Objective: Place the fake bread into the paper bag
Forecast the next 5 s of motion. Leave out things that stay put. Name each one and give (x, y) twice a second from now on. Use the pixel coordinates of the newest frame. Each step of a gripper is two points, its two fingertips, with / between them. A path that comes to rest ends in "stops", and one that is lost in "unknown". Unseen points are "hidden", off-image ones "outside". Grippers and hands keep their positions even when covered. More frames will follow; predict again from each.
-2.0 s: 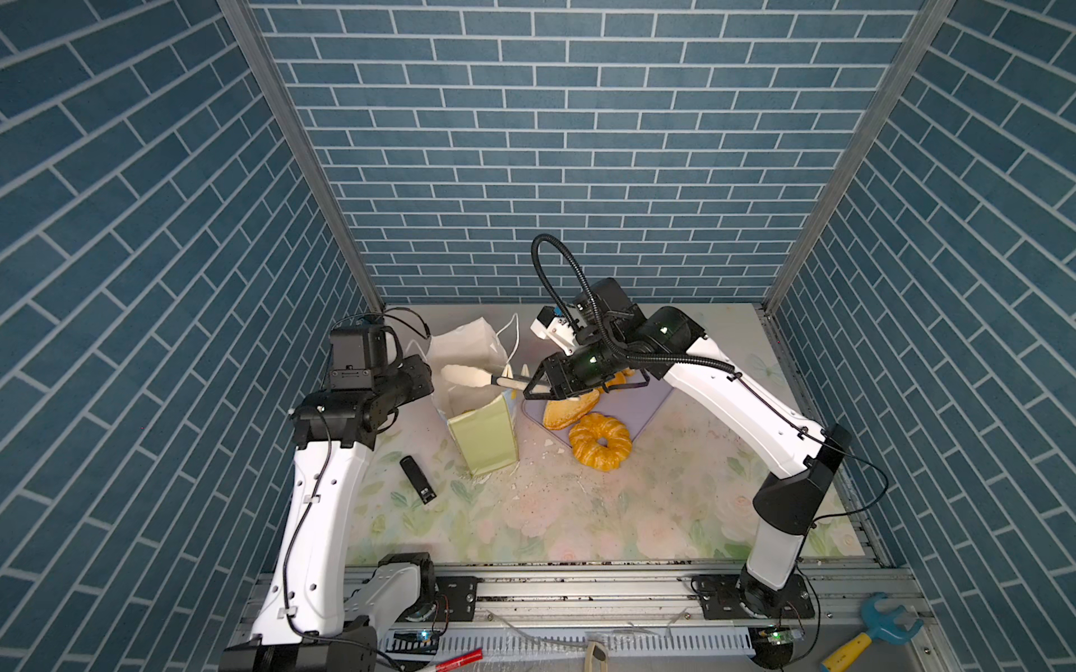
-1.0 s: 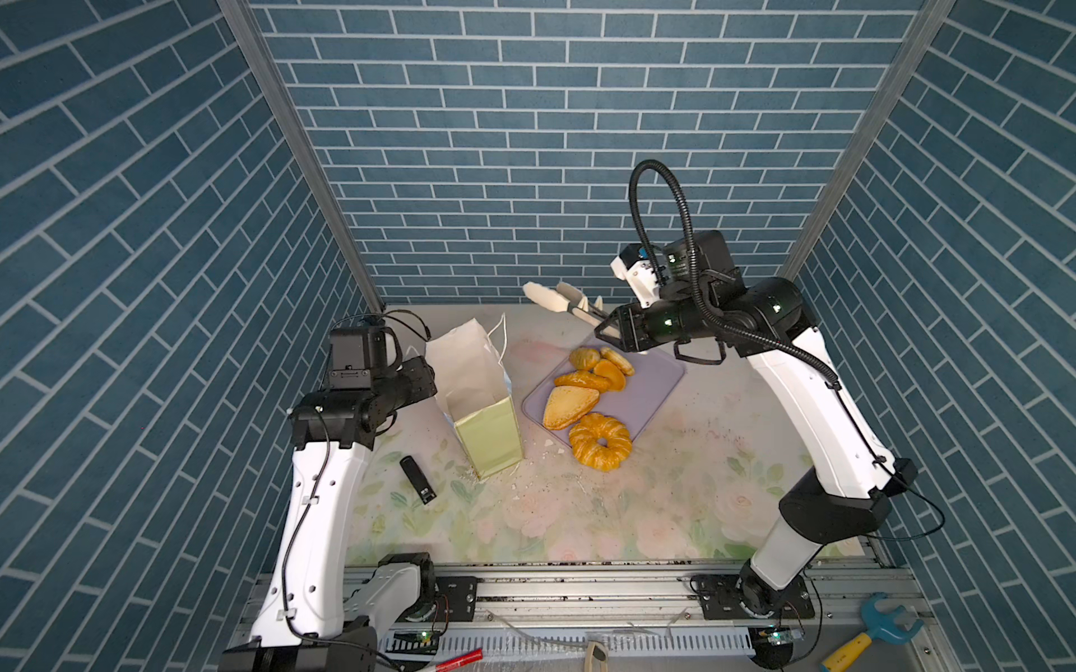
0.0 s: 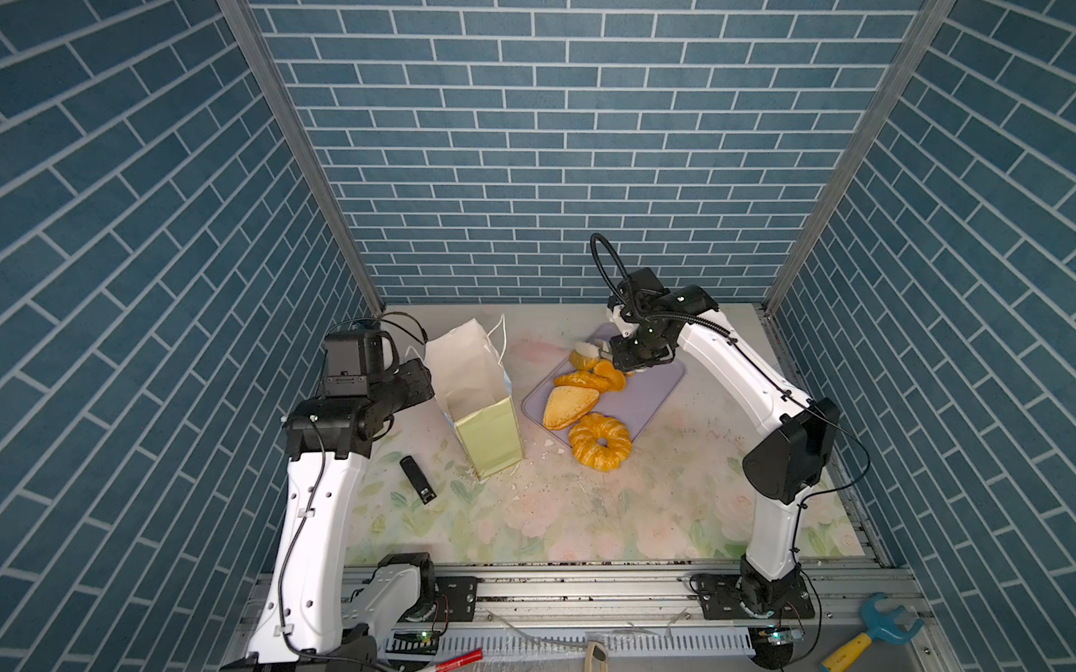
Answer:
small oval bread roll: (585, 360) (583, 360) (578, 343) (573, 277) (480, 283) (467, 358) hidden (464, 402) stops
robot's right gripper: (615, 366)/(627, 362) (613, 372)/(622, 369) (616, 361)/(626, 358) (638, 317)/(648, 313) (568, 330)/(576, 320) (543, 378)/(550, 368) (532, 384)/(545, 365) (548, 332)/(566, 314) (632, 339)/(654, 330) (645, 386)/(666, 381) (633, 399)/(653, 395)

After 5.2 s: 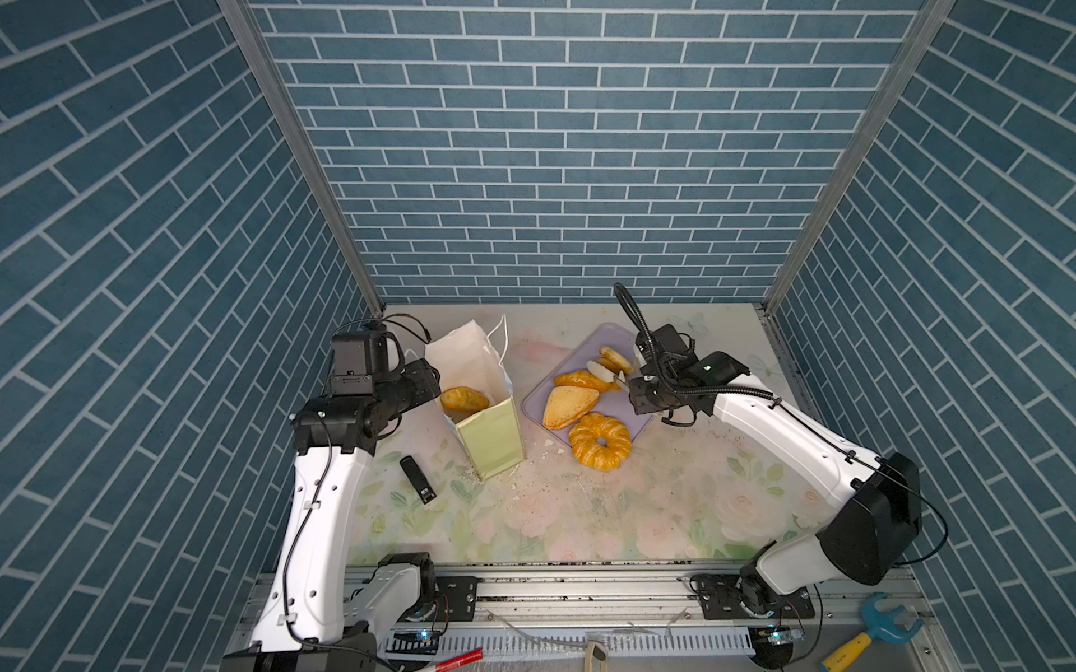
small bagel: (617, 360) (617, 360) (617, 360) (622, 351) (618, 303) (558, 280) (492, 311) (471, 372) (477, 395) stops
robot's right gripper: (632, 398)/(653, 394) (635, 380)/(655, 376) (632, 379)/(642, 376) (641, 372)/(651, 369) (650, 338)/(660, 336) (622, 314)/(631, 310) (555, 351)/(562, 344) (539, 395)/(546, 388) (534, 393)/(546, 381) (585, 340)/(601, 330) (659, 369)/(677, 366)

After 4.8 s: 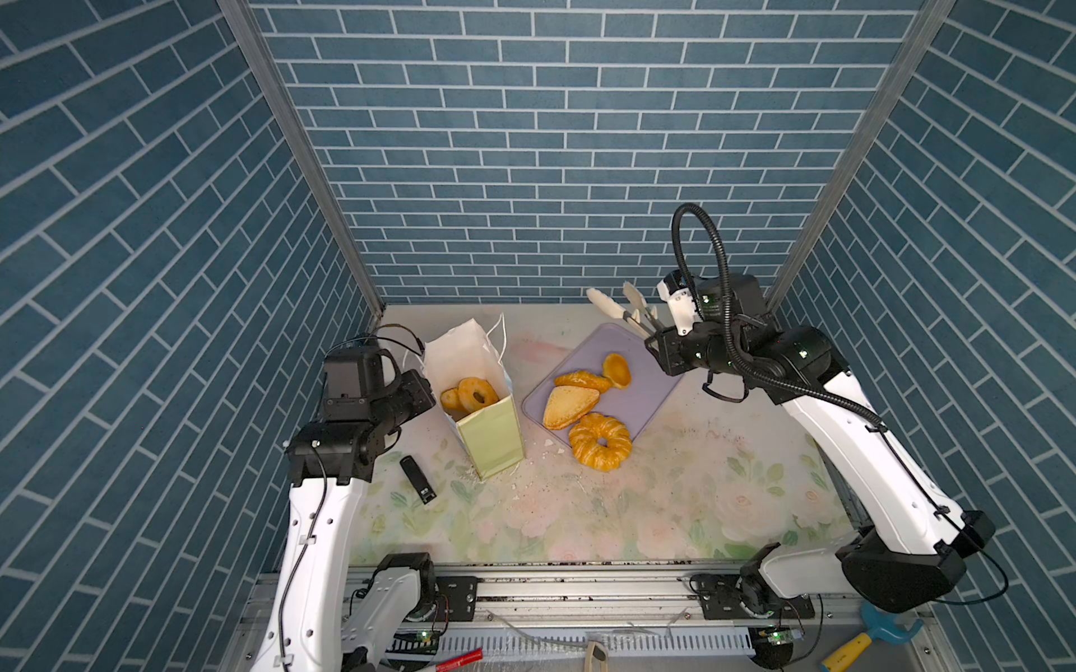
round orange bun: (617, 370) (617, 370) (616, 370) (623, 347) (605, 295) (506, 298) (464, 361) hidden hidden hidden hidden
robot's right gripper: (647, 343)/(664, 338) (648, 383)/(665, 381) (631, 389)/(646, 386) (638, 384)/(649, 383) (647, 326)/(660, 323) (562, 348)/(572, 338) (527, 391)/(536, 378) (524, 393)/(537, 375) (562, 343)/(578, 326) (643, 357)/(663, 352) (636, 399)/(655, 395)

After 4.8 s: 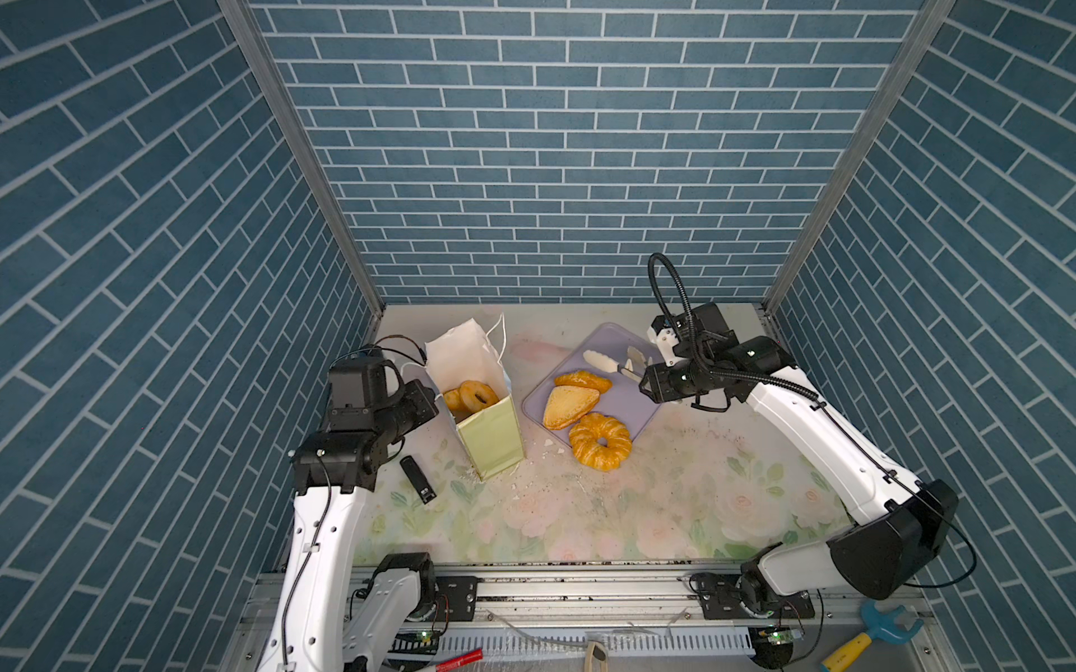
long croissant: (583, 381) (583, 381) (582, 381) (581, 381) (590, 376) (607, 336) (540, 282) (495, 309) (468, 352) (468, 371) (469, 390)
robot's right gripper: (641, 388)/(660, 384) (629, 407)/(648, 404) (619, 395)/(637, 389) (617, 394)/(628, 389) (626, 391)/(635, 386) (648, 364)/(658, 359) (624, 314)/(634, 306) (551, 366)/(558, 353) (528, 381)/(536, 370) (515, 386)/(528, 369) (571, 343)/(586, 326)

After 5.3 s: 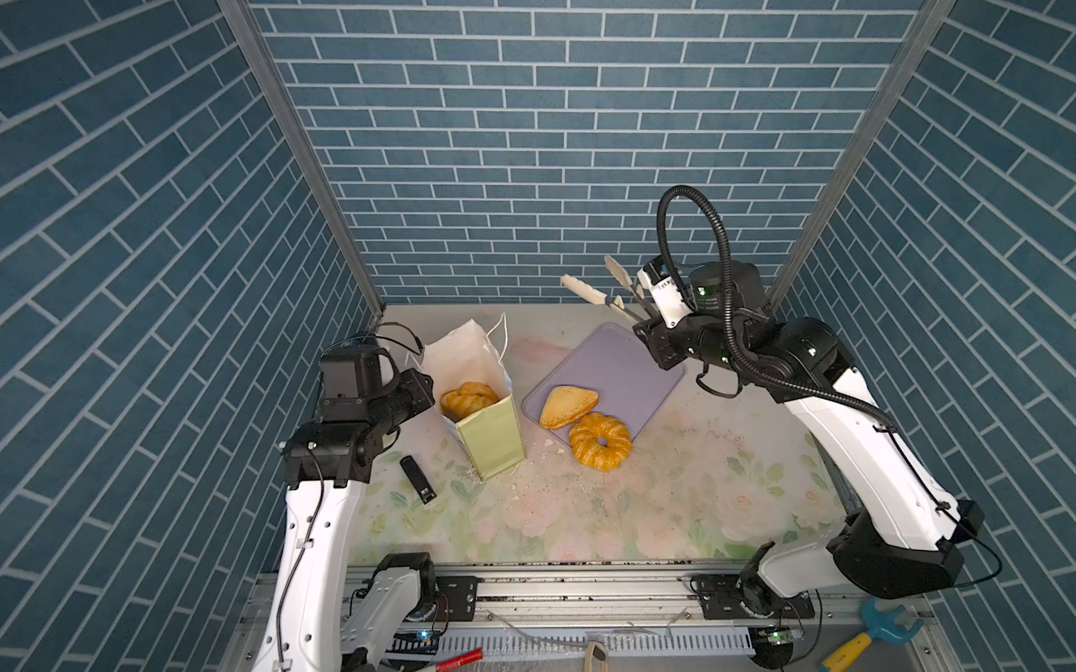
triangular bread slice: (567, 405) (567, 405) (566, 404) (565, 397) (583, 374) (602, 329) (531, 329) (475, 335) (479, 366) (479, 378) (476, 378)
robot's left gripper: (420, 386)/(431, 380) (419, 386)/(431, 380) (420, 389)/(431, 383) (421, 389)/(432, 383) (423, 391)/(433, 384) (421, 390)/(432, 384) (418, 391)/(430, 384) (380, 396)/(409, 381) (388, 397)/(418, 383) (397, 396)/(426, 382) (400, 392)/(428, 378)
robot's right gripper: (635, 330)/(653, 318) (628, 392)/(645, 389) (611, 408)/(626, 408) (611, 410)/(620, 411) (630, 392)/(639, 393) (659, 359)/(669, 358) (635, 303)/(645, 296) (557, 355)/(564, 345) (544, 370)/(552, 356) (551, 341)/(564, 324) (655, 361)/(672, 351)

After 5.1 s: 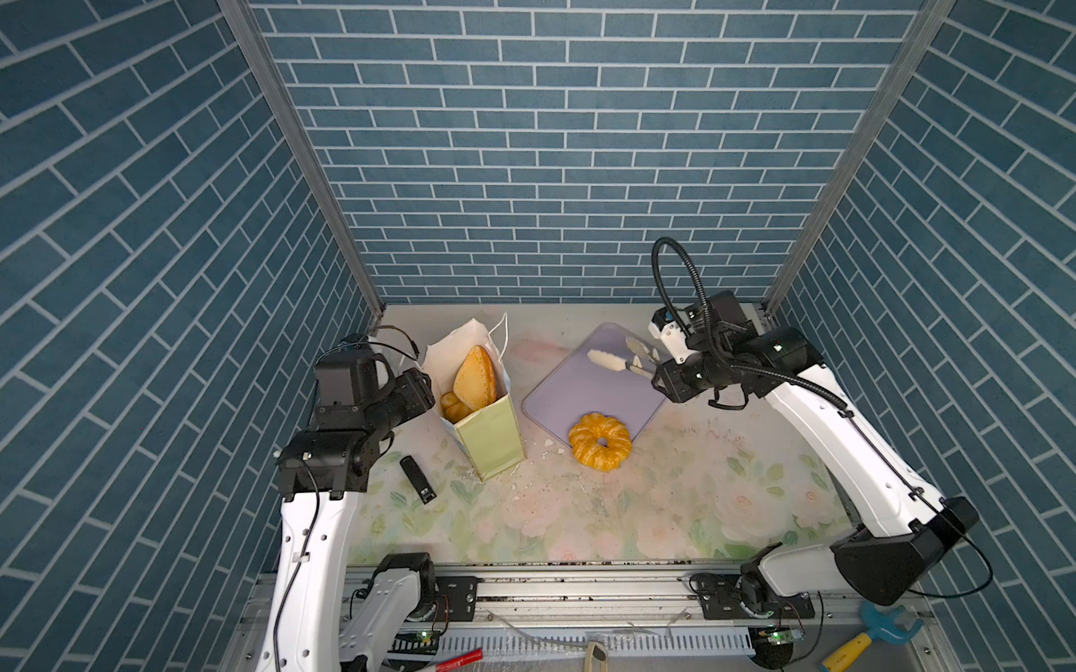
large ring-shaped bread: (600, 440) (600, 440) (600, 440) (597, 422) (587, 337) (565, 277) (496, 318) (458, 352) (464, 377) (467, 393) (467, 393)
robot's left gripper: (400, 392)/(428, 378) (400, 392)/(429, 378) (402, 393)/(430, 380) (402, 396)/(430, 382) (403, 400)/(431, 386) (402, 400)/(430, 386) (384, 407)/(414, 387) (378, 407)/(408, 386) (381, 405)/(410, 384) (387, 403)/(416, 383) (312, 384)/(361, 358)
robot's right gripper: (654, 384)/(671, 375) (658, 429)/(674, 421) (658, 445)/(672, 438) (655, 427)/(665, 422) (670, 389)/(681, 384) (637, 305)/(648, 299) (557, 344)/(564, 332) (548, 365)/(555, 353) (542, 377)/(551, 359) (539, 358)/(549, 340) (603, 307)/(620, 295)

